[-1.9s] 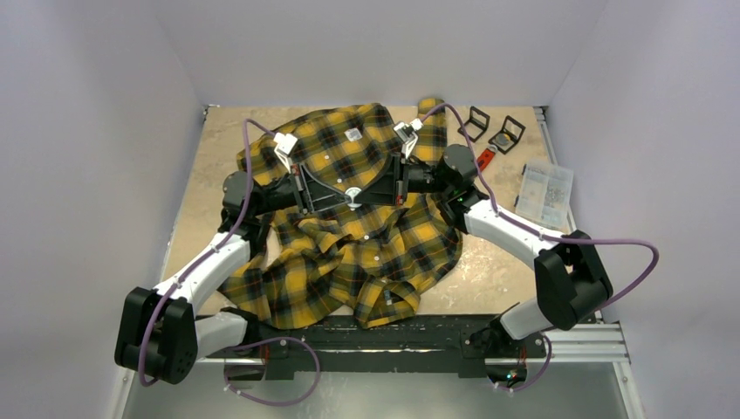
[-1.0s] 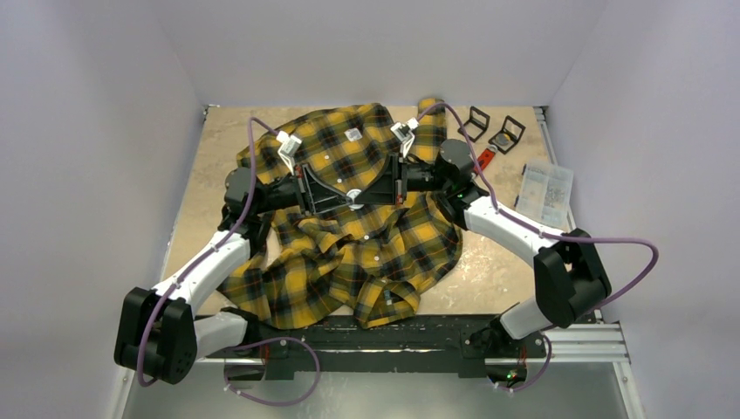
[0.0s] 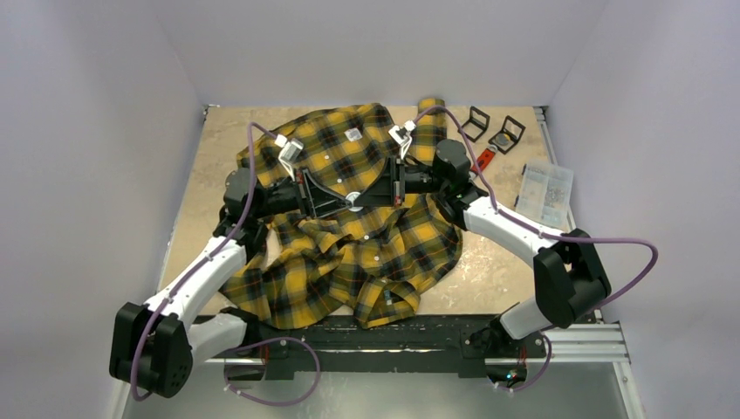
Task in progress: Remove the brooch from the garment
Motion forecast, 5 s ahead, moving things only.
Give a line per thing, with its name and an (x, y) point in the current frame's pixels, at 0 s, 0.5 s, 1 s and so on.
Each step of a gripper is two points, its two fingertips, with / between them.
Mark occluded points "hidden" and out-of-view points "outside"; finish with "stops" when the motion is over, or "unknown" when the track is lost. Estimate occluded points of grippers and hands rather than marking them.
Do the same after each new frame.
round blue brooch: (354, 200) (354, 199) (350, 198) (344, 234) (348, 232) (354, 233) (359, 233) stops
robot's left gripper: (351, 202)/(351, 202) (350, 199)/(350, 199) (345, 195)/(345, 196) (337, 231)/(337, 232) (343, 231)/(343, 231) (349, 233)/(349, 233) (354, 233)/(354, 233) stops
robot's right gripper: (355, 200)/(355, 199) (358, 195)/(359, 194) (364, 191)/(366, 184) (376, 212)/(379, 186) (359, 245)/(356, 210) (356, 249)/(351, 214) (356, 247)/(353, 217) (357, 244)/(354, 220) stops

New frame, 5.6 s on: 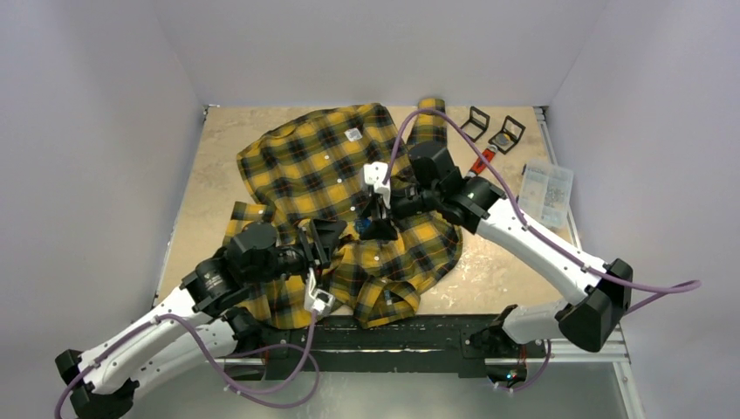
robot's left gripper: (345, 224)/(340, 238) (310, 195)/(316, 216) (313, 196)/(319, 217) (315, 194)/(321, 213) stops
robot's right gripper: (361, 234)/(360, 216) (412, 150)/(422, 141) (456, 133)/(469, 131) (456, 143)/(469, 144) (461, 131)/(474, 133) (463, 135)/(475, 138) (465, 124)/(478, 127) (466, 128)/(478, 132) (466, 126)/(481, 131) stops

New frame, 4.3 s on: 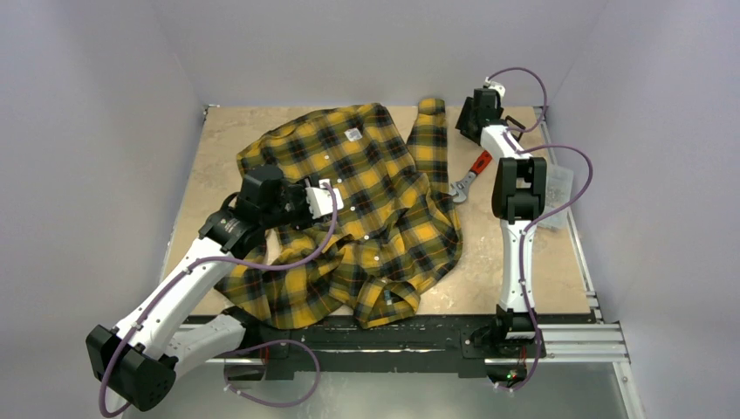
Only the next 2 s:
robot's left gripper: (318, 192)/(324, 209) (318, 192)/(324, 209) (318, 191)/(324, 208) (300, 172)/(321, 201) (255, 177)/(285, 184)
robot's right gripper: (464, 125)/(483, 131) (460, 125)/(483, 131) (462, 121)/(487, 128) (448, 129)/(477, 132) (448, 137)/(479, 129)

